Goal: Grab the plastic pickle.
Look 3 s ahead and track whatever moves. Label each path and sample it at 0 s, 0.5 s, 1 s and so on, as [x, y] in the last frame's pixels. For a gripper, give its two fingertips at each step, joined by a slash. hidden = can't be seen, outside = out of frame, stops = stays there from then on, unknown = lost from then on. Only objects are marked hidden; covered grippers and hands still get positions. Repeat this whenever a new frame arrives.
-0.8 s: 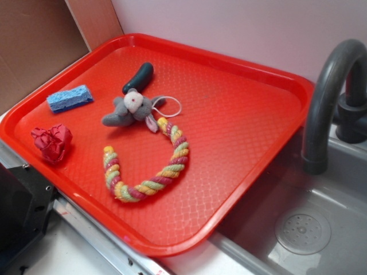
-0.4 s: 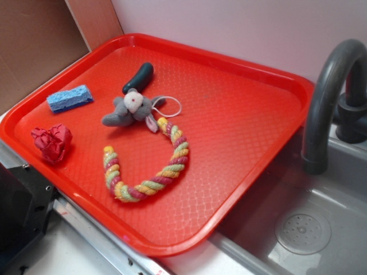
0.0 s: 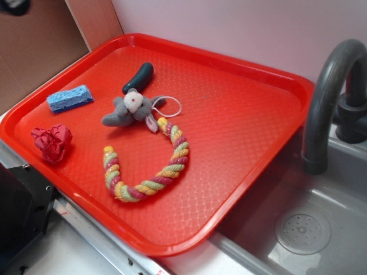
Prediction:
robot's right gripper: outside [61, 6]/[95, 4] [117, 33]/[154, 36] [128, 59]/[161, 60] [137, 72]/[167, 72] [142, 74]/[161, 75] [135, 60]/[152, 60]

